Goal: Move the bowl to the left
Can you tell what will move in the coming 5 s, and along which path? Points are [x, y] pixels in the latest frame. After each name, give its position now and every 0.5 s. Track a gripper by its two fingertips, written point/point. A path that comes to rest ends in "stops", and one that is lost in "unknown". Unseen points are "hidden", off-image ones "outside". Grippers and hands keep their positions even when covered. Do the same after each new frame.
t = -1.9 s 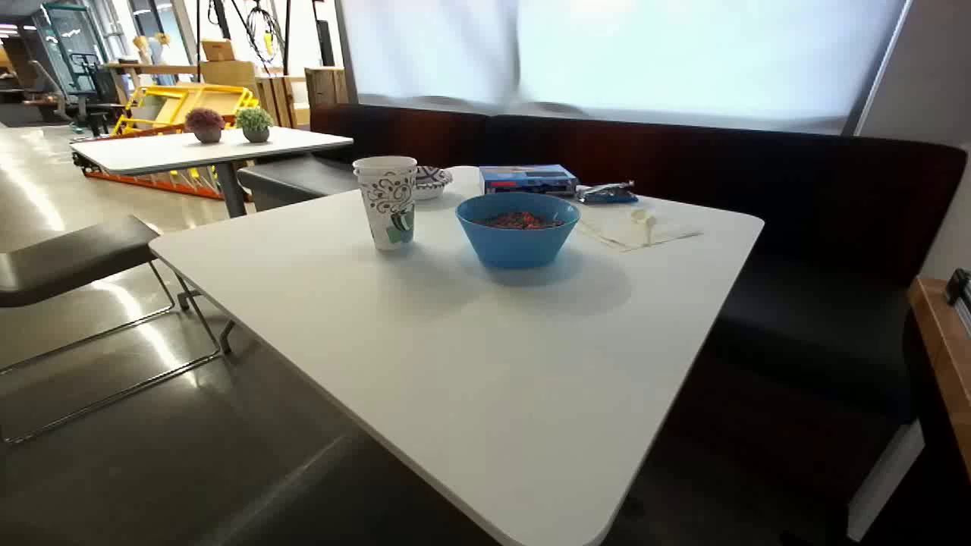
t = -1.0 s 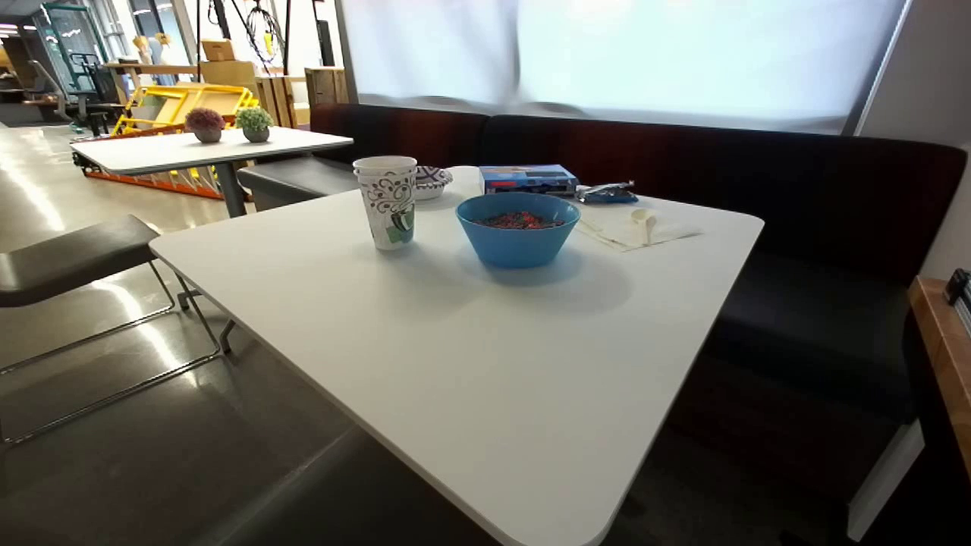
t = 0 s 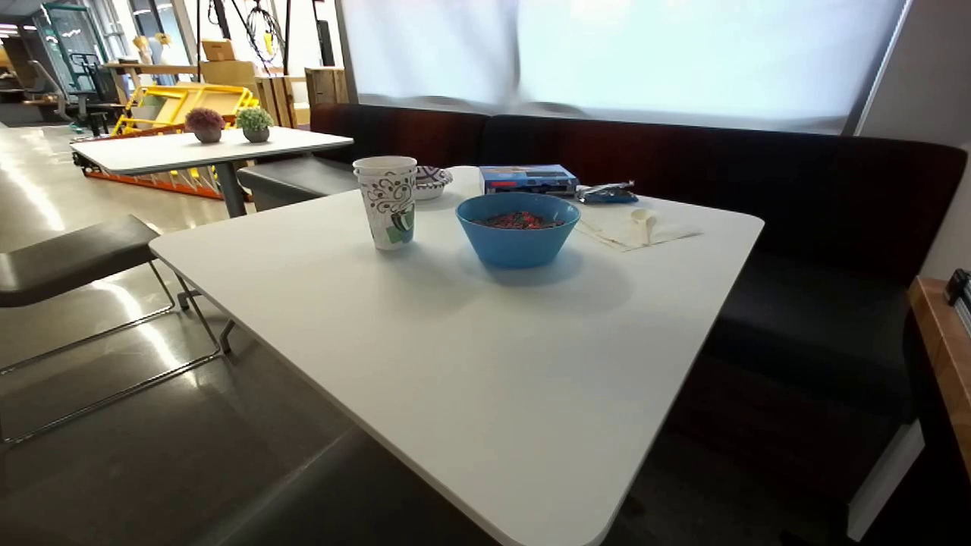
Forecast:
gripper: outside [542, 49]/[485, 35] [523, 63]/[474, 53] [515, 62]/[467, 53] [515, 61]/[467, 52] [509, 89]/[464, 83] [489, 128]/[447, 121] [483, 152]/[441, 143] [478, 169]/[437, 159] [472, 181]/[433, 167] [463, 192]/[431, 180]

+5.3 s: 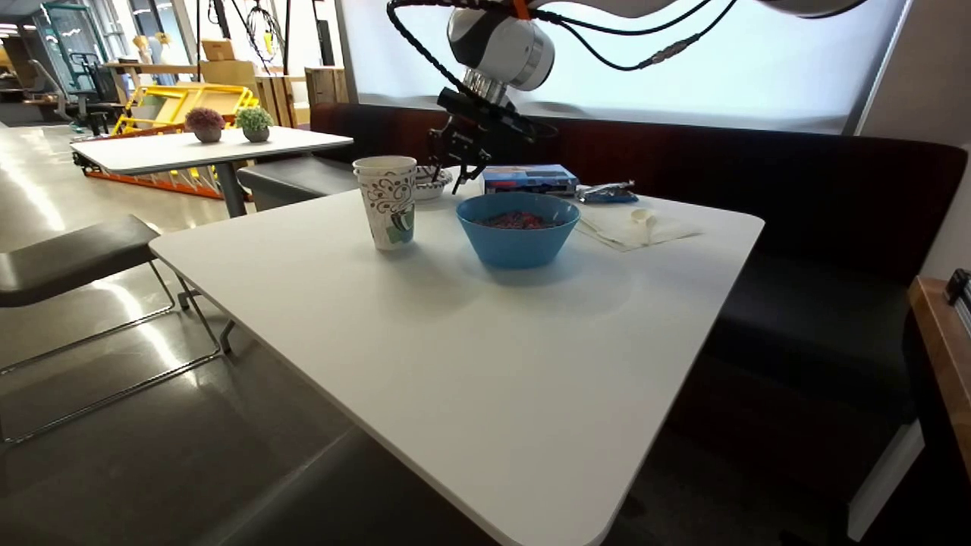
patterned paper bowl: [419, 184] [413, 184] [406, 181] [396, 167] [400, 134] [413, 102] [427, 94] [428, 124] [431, 131] [428, 172] [426, 218]
gripper: [455, 195]/[435, 186] [446, 190]/[442, 189] [441, 185]/[437, 183] [430, 172]/[426, 170] [431, 136]/[427, 134] [455, 93]/[452, 89] [457, 91]/[454, 86] [442, 122]/[441, 118] [444, 125]/[443, 121] [438, 156]/[438, 152] [424, 212]/[425, 210]

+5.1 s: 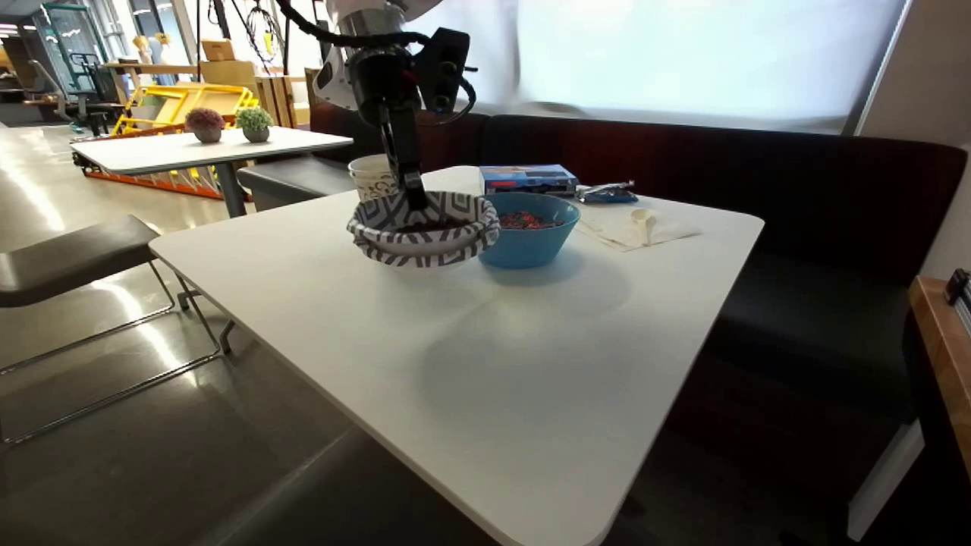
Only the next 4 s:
patterned paper bowl: [425, 231] [428, 249] [434, 250] [441, 253] [456, 266] [473, 292] [476, 306] stops
gripper: [423, 215]/[423, 212] [424, 228]/[425, 226] [430, 231]/[431, 229] [432, 221]/[433, 219] [445, 235]/[446, 234] [458, 264]/[460, 263] [443, 270]/[457, 263] [406, 212]/[411, 209] [482, 115]/[473, 105]

